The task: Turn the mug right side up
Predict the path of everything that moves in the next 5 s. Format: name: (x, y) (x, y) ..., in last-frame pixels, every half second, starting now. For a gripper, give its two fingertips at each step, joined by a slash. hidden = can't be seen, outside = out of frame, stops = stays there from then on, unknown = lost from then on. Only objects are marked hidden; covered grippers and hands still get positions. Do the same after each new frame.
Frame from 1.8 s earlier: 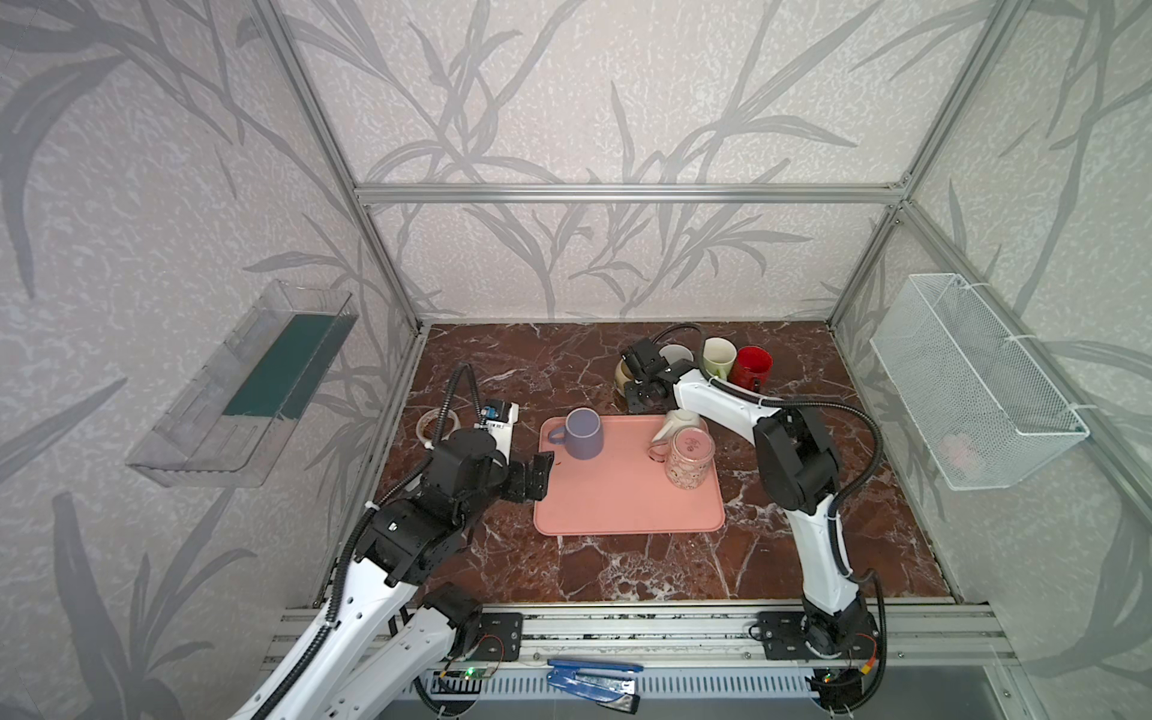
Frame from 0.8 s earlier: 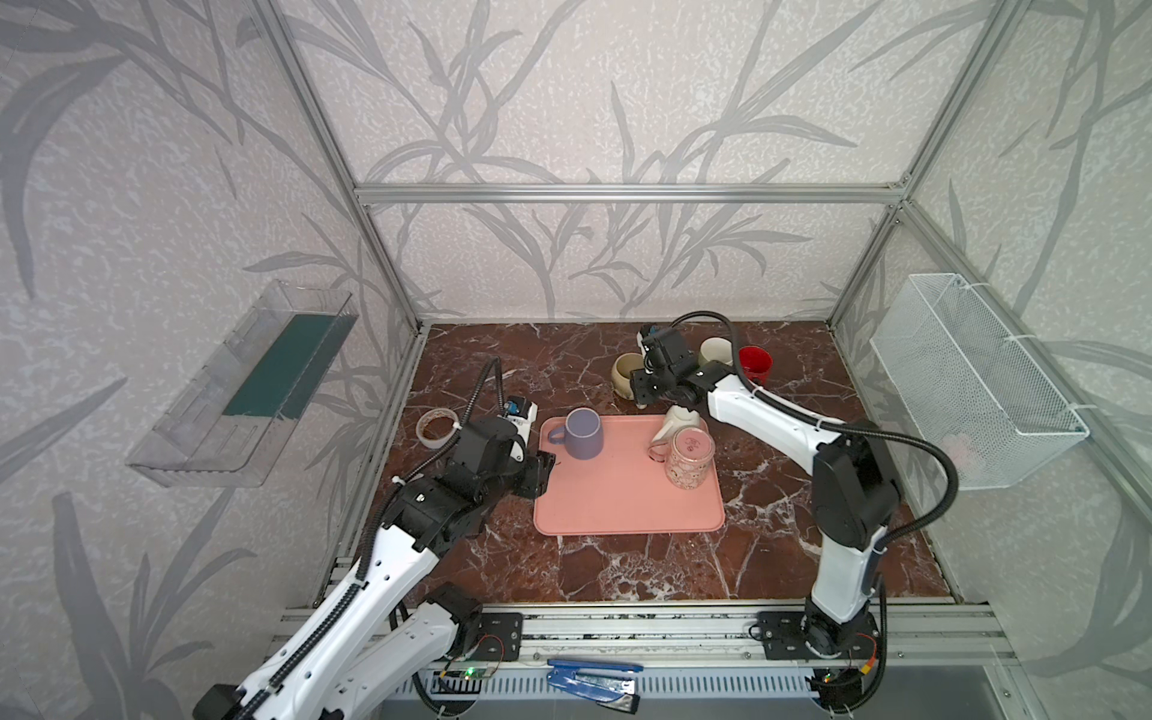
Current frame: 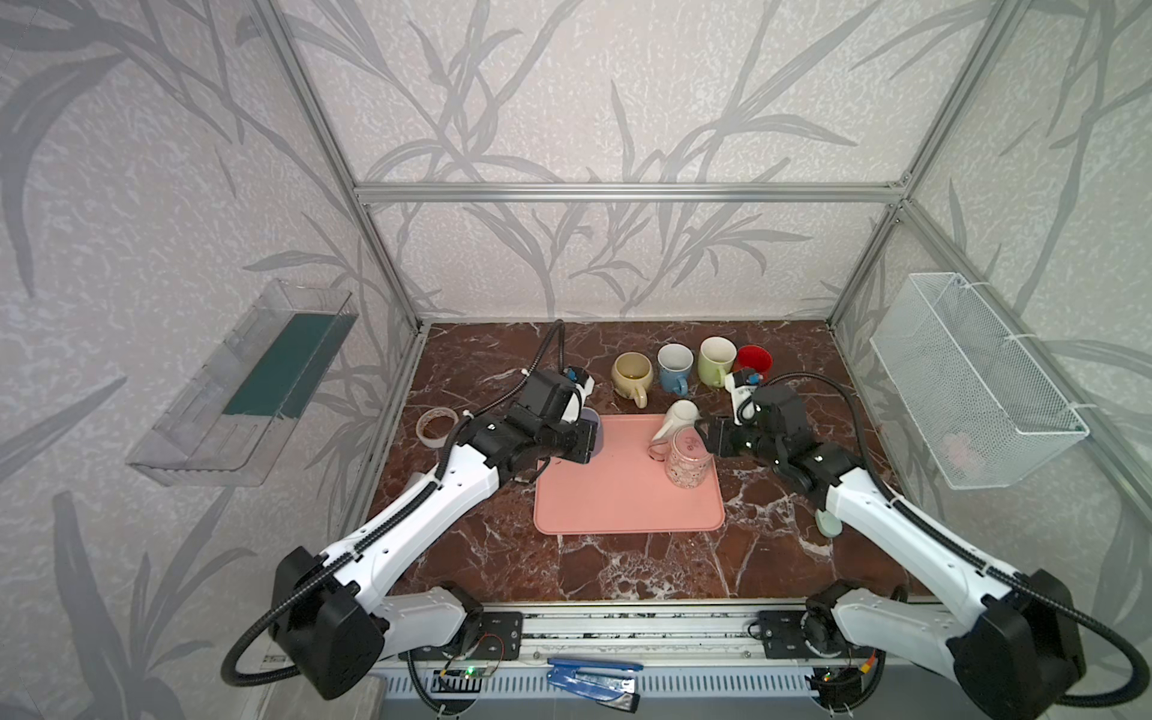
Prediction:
pink patterned mug: (688, 457) (688, 457) (688, 457) (689, 458) (683, 463) (659, 462) (648, 453) stops
robot's left gripper: (594, 438)/(596, 438) (637, 431)/(638, 431) (659, 428)/(660, 428) (665, 438)/(666, 439) (656, 462)/(658, 463) (657, 482)/(659, 482) (662, 478)/(663, 478) (621, 452)/(641, 460) (573, 448)/(613, 462) (549, 453)/(591, 468) (545, 454)/(587, 469)
robot's right gripper: (695, 425)/(716, 425) (712, 447)/(732, 449) (713, 454)/(730, 456) (716, 463)/(724, 465) (709, 465)/(714, 466) (686, 455)/(690, 456) (673, 441)/(679, 442) (673, 462)/(690, 455) (659, 475)/(678, 463) (654, 472)/(670, 462) (655, 470)/(667, 462)

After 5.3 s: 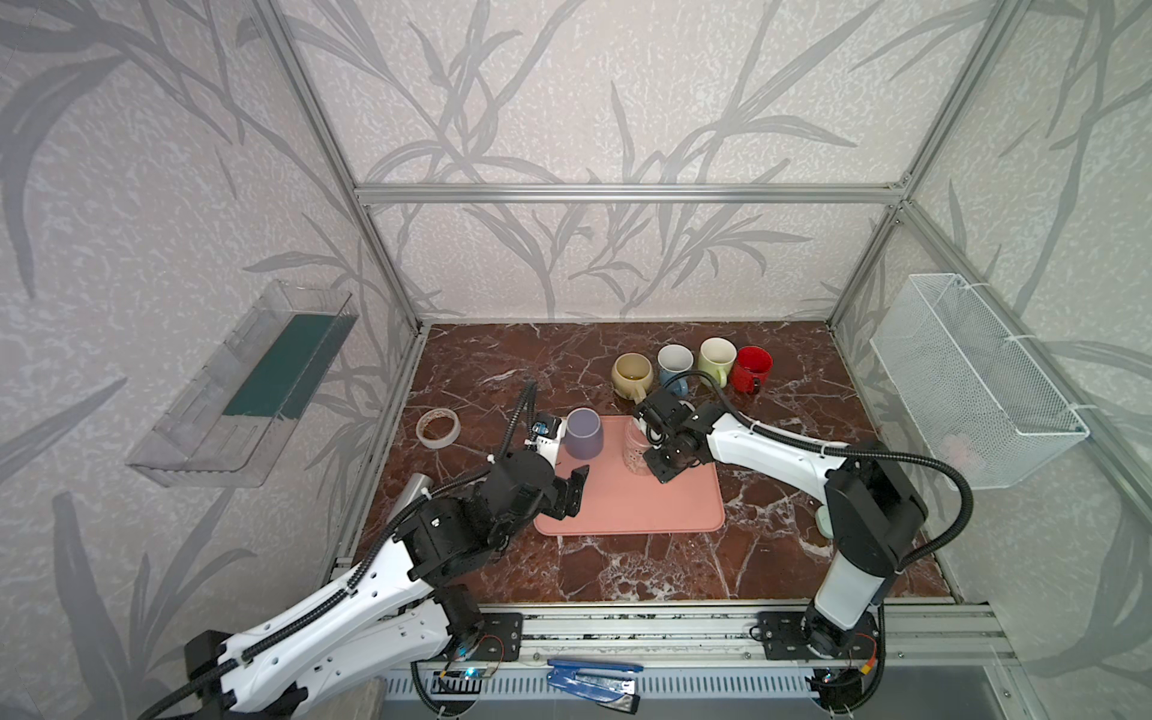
pink patterned mug: (643, 446) (639, 448) (632, 448) (628, 432) (624, 408) (619, 396) (621, 403) stops
robot's left gripper: (546, 454)/(588, 469) (546, 462)/(587, 476) (546, 465)/(587, 477) (551, 482)/(588, 491) (578, 477)/(606, 483) (594, 464)/(611, 468) (606, 446)/(618, 451) (615, 440)/(621, 445) stops
robot's right gripper: (658, 467)/(665, 462) (655, 469)/(661, 465) (647, 470)/(653, 467) (639, 457)/(644, 455) (631, 433)/(636, 432) (627, 425)/(630, 424) (630, 434)/(631, 433) (630, 431)/(630, 430) (627, 430)/(626, 429) stops

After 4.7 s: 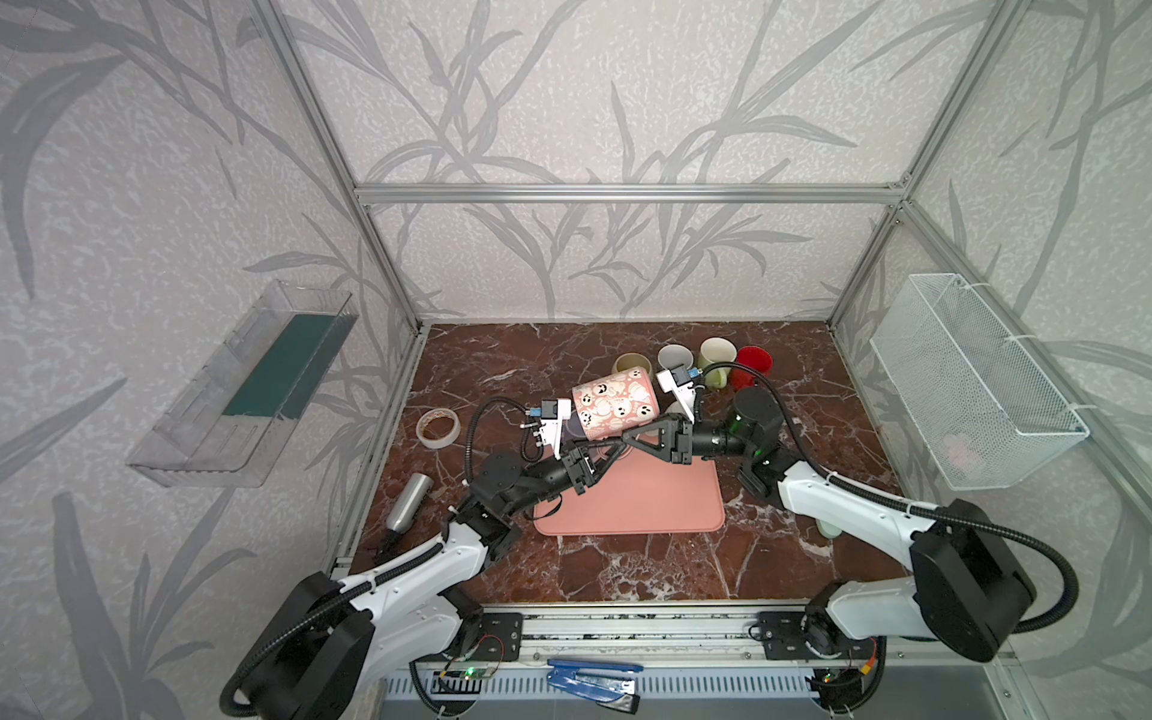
pink patterned mug: (616, 405) (616, 405) (605, 407) (590, 418) (588, 403) (589, 377) (588, 365) stops
robot's left gripper: (619, 439)/(623, 442) (619, 440)/(622, 441) (607, 442)/(610, 444) (582, 456)/(587, 456) (583, 432)/(589, 431) (585, 392)/(592, 392) (580, 382)/(587, 382) (583, 376)/(589, 376) (587, 382)/(593, 382) (590, 381)/(596, 381) (591, 373)/(604, 373)
robot's right gripper: (622, 438)/(622, 436) (623, 438)/(622, 435) (623, 443)/(623, 437) (630, 443)/(634, 435) (640, 455)/(650, 446) (653, 452)/(668, 442) (661, 450)/(677, 440) stops

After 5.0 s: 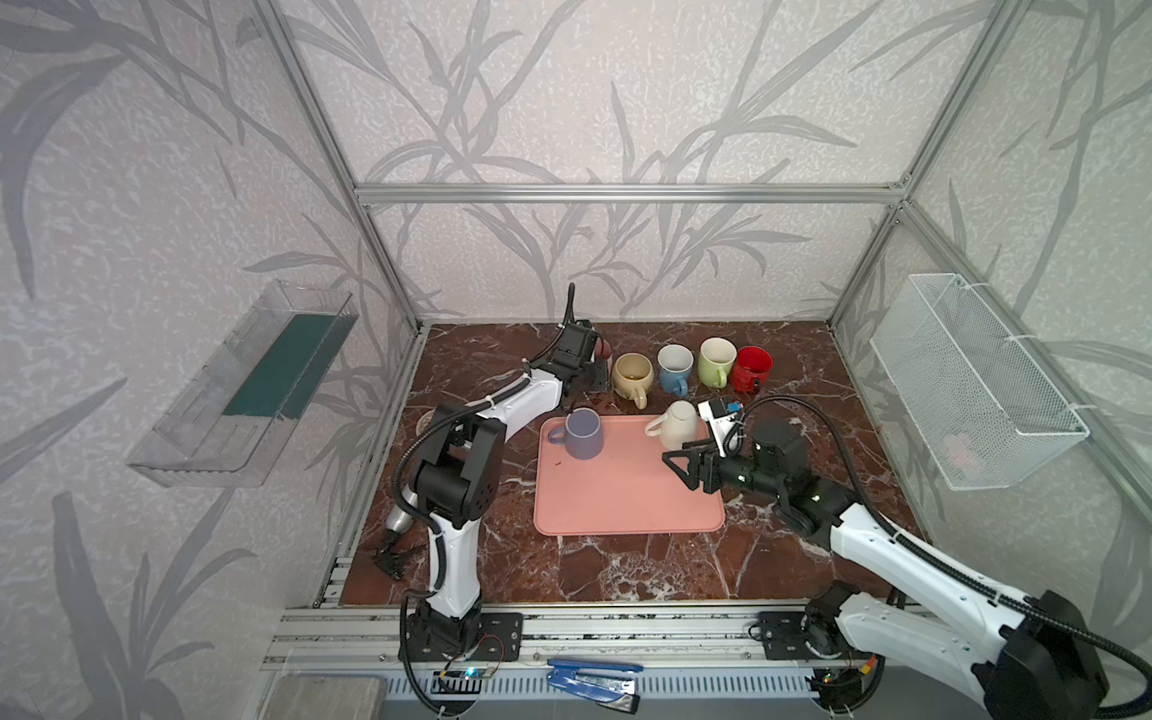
purple mug: (581, 434) (581, 434) (587, 437) (592, 439) (599, 442) (608, 444) stops
robot's left gripper: (591, 373)/(604, 373) (573, 369)/(588, 368) (557, 400)/(558, 400) (556, 431)/(557, 430) (602, 466)/(603, 466) (631, 462)/(633, 462) (580, 449)/(613, 454) (534, 435)/(573, 447) (517, 449)/(556, 464) stops
robot's right gripper: (664, 456)/(683, 447) (662, 456)/(682, 446) (658, 474)/(680, 461) (666, 480)/(689, 466) (662, 472)/(685, 457) (664, 460)/(691, 447) (654, 458)/(680, 442) (638, 468)/(658, 452) (628, 468)/(645, 454) (623, 462)/(636, 451) (625, 460)/(634, 453)

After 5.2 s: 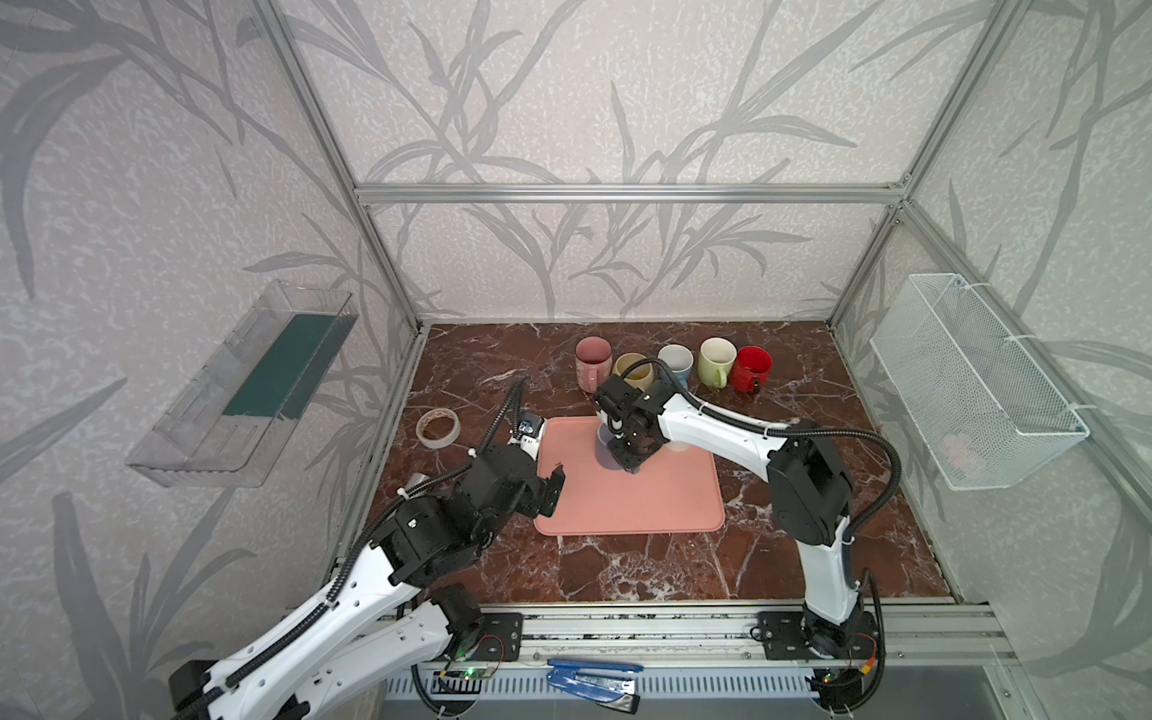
purple mug: (616, 446) (614, 445) (610, 445) (608, 444) (607, 443) (614, 441) (625, 433) (623, 421) (617, 419) stops
robot's left gripper: (511, 448)/(560, 469) (511, 448)/(560, 469) (511, 449)/(561, 469) (508, 446)/(557, 463) (518, 443)/(567, 458) (540, 463)/(581, 469) (580, 476)/(603, 478) (609, 459)/(619, 461) (616, 454)/(623, 456) (620, 450)/(624, 452) (621, 447)/(623, 447)

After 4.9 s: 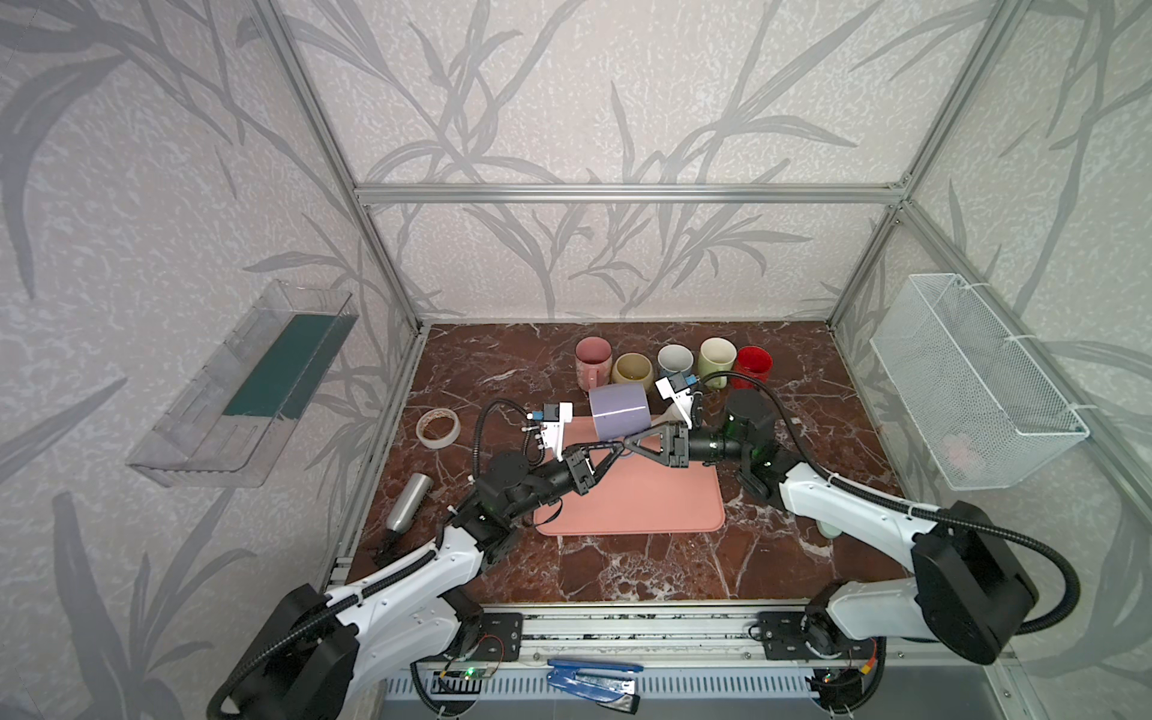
purple mug: (619, 412) (617, 412) (616, 412) (618, 412) (621, 410) (621, 412) (578, 425) (547, 425) (533, 418) (533, 400) (548, 376)
robot's left gripper: (621, 447)/(623, 447) (618, 447)/(620, 447) (618, 446)/(619, 446) (619, 446)/(622, 447) (625, 442)/(627, 443) (623, 442)/(625, 442) (585, 455)/(588, 455) (545, 454)/(550, 454) (519, 466)/(524, 465) (522, 438)/(527, 438) (536, 411)/(541, 411)
robot's right gripper: (624, 444)/(624, 443) (627, 440)/(628, 438) (628, 438)/(629, 437) (629, 439)/(629, 438) (629, 439)/(629, 438) (630, 440)/(631, 439) (626, 456)/(630, 455) (631, 461)/(641, 459) stops

